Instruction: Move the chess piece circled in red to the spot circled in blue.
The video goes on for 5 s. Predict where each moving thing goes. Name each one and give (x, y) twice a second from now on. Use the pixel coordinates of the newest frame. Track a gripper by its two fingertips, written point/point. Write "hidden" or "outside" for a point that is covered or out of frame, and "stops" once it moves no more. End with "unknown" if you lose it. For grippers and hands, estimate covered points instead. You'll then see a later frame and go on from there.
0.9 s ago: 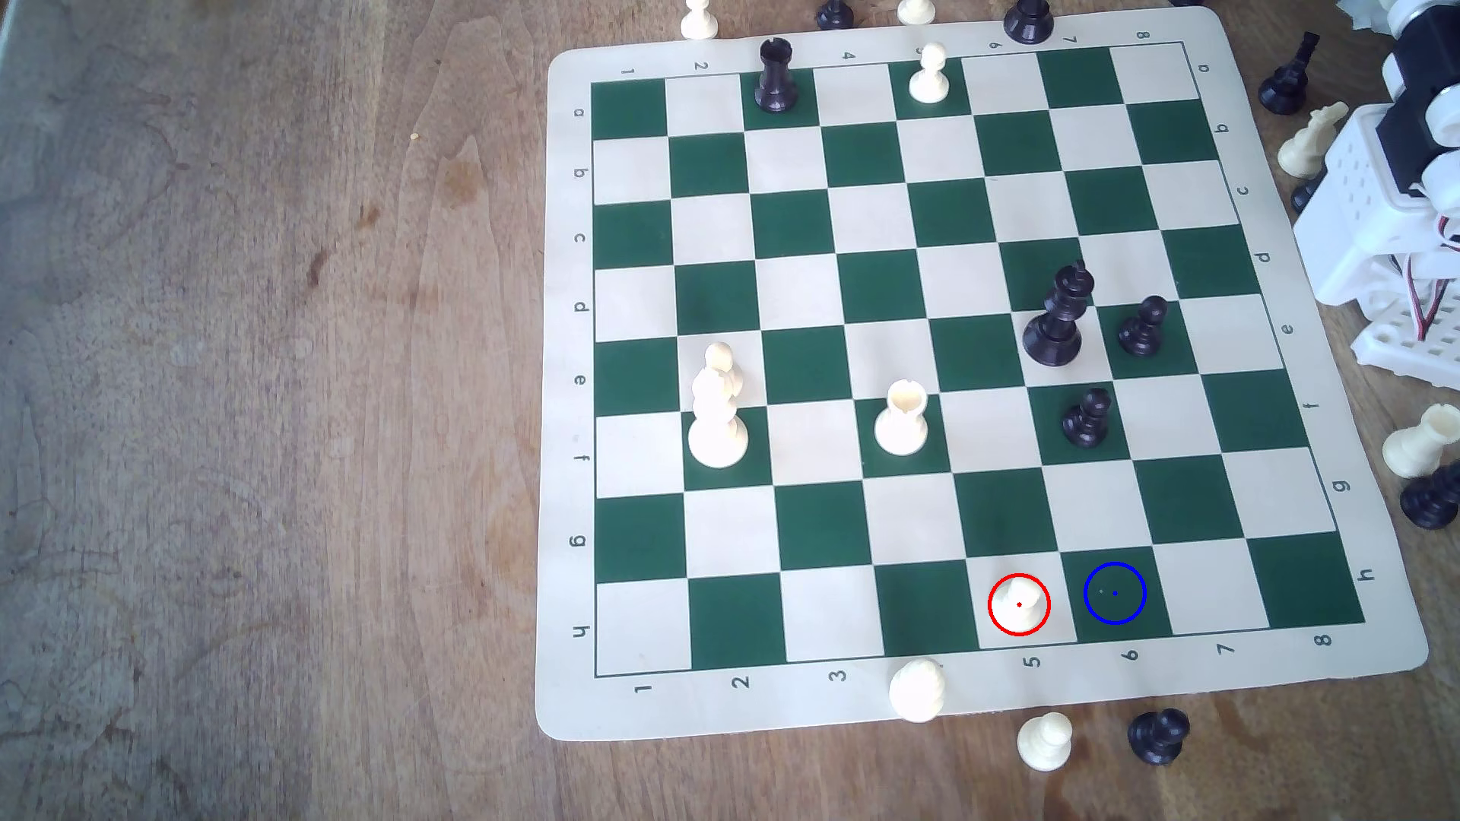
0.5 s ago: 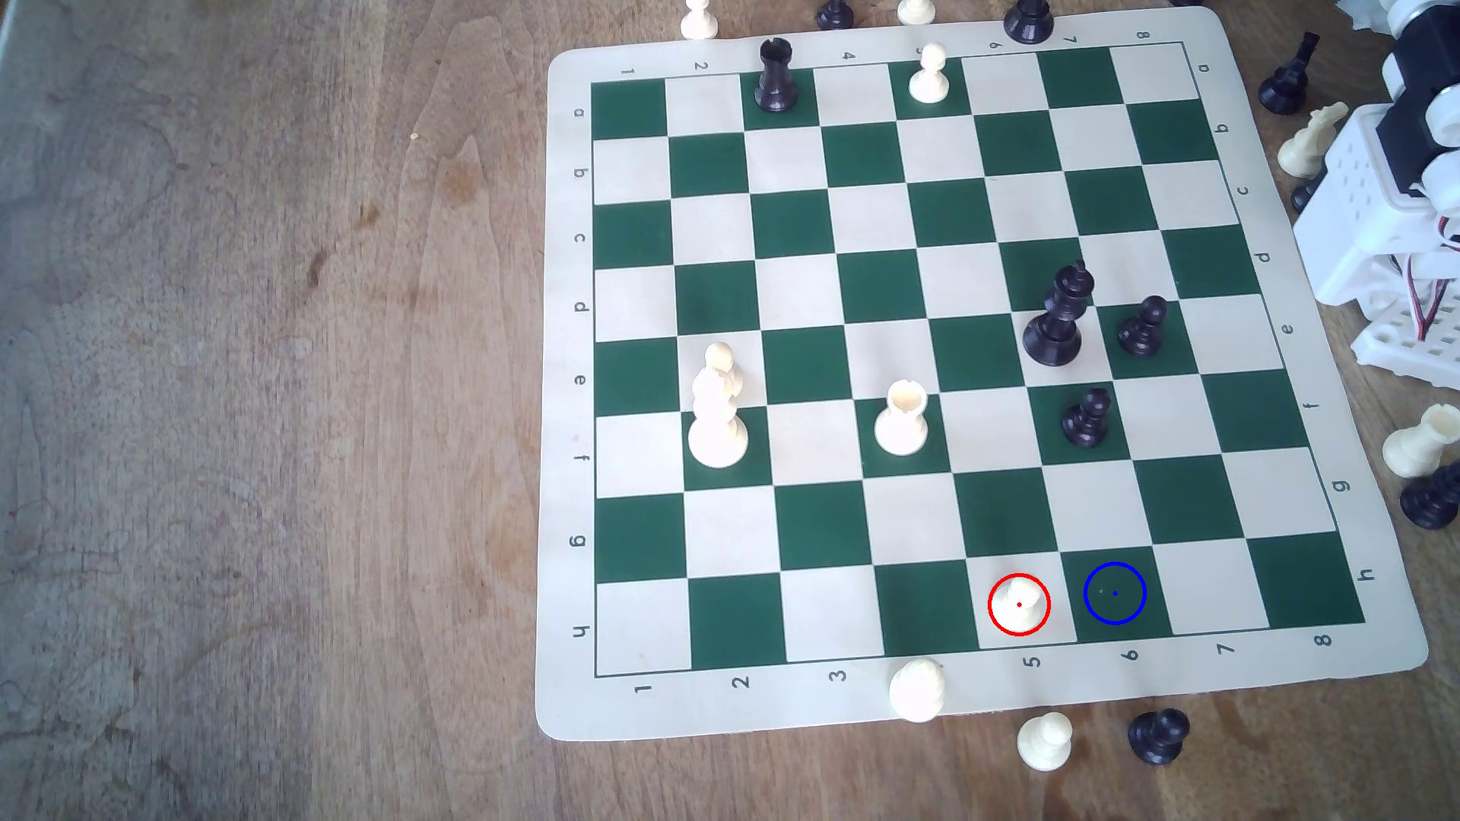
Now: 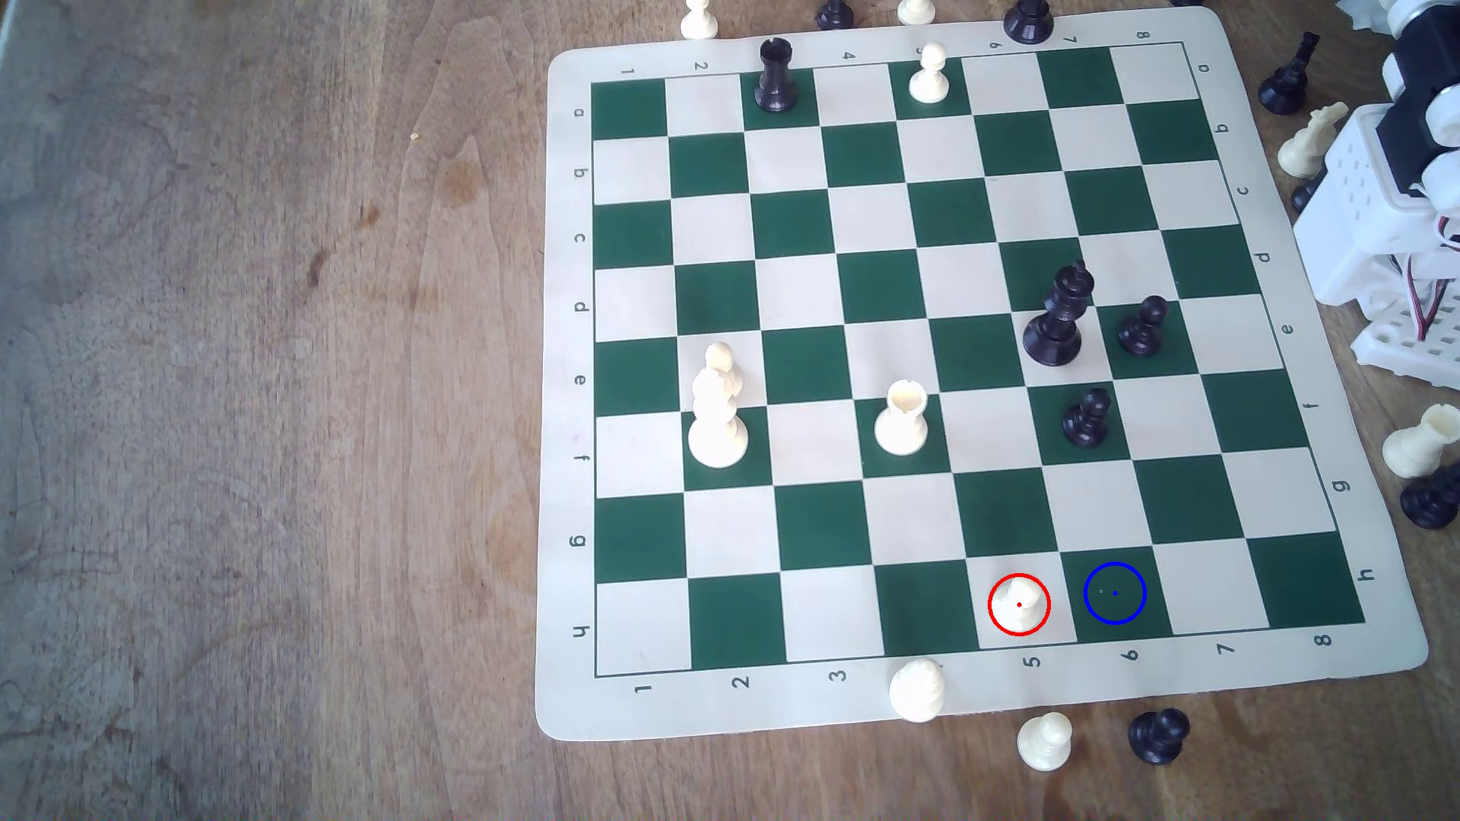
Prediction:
white pawn: (1020, 600) (1020, 600) (1020, 600) (1020, 600) (1020, 600) (1020, 600) (1020, 600) (1020, 600) (1018, 598) (1019, 581) (1052, 530)
gripper: outside outside (1030, 281)/(1031, 281) (1021, 481)/(1071, 534) (1027, 556)/(1071, 601) (1020, 565)/(1057, 604) (1015, 585)/(1047, 620) (997, 590)/(1029, 626) (989, 581)/(1003, 596) (985, 580)/(996, 594) (1018, 527)/(1031, 542)

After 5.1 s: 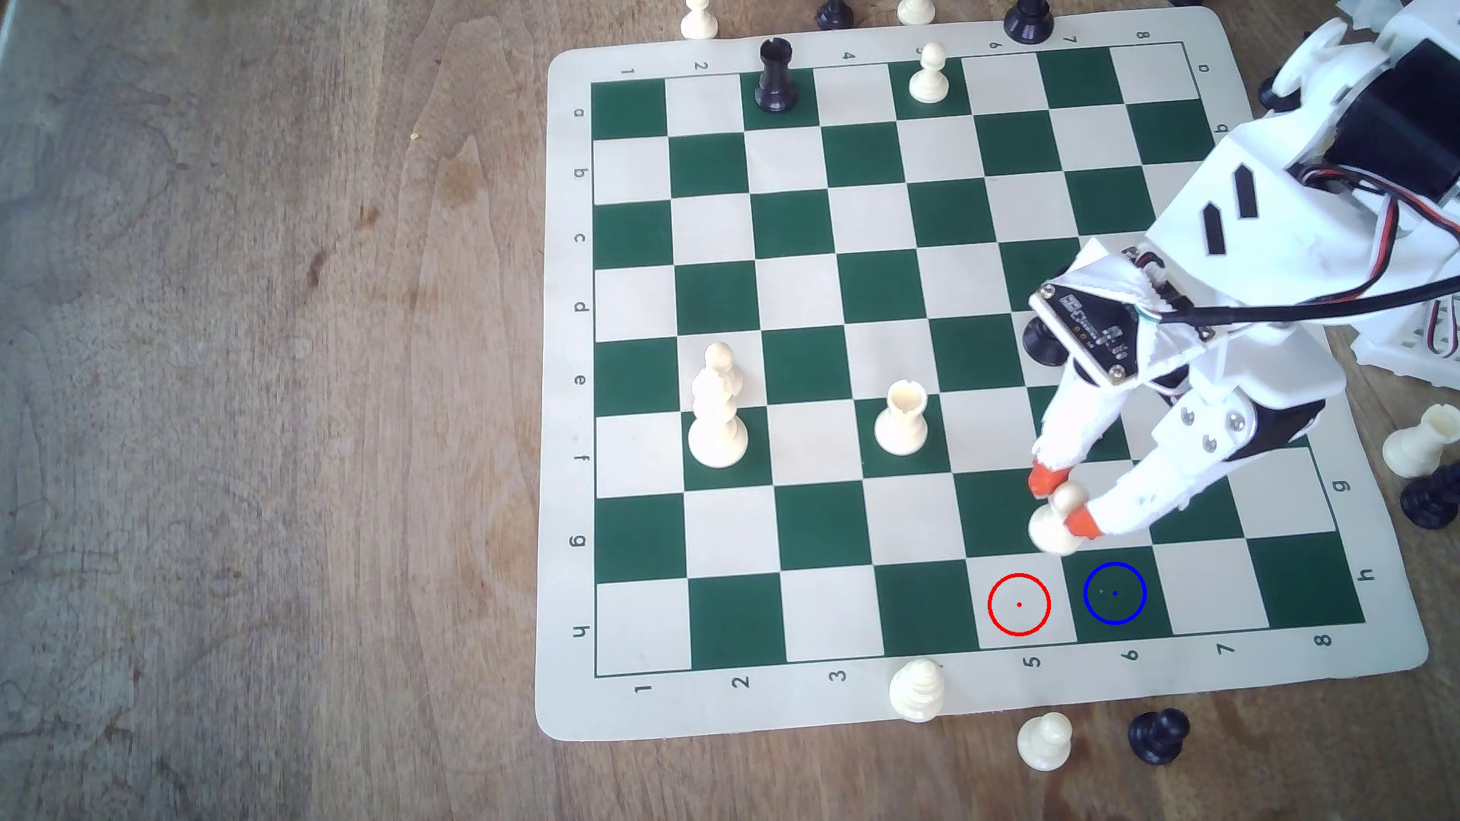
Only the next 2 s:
white pawn: (1058, 520) (1116, 544) (1118, 586) stops
gripper: (1041, 505)/(1054, 519) (1096, 542)/(1109, 555) (1100, 580)/(1113, 592) (1085, 576)/(1097, 589) (1087, 574)/(1132, 622)

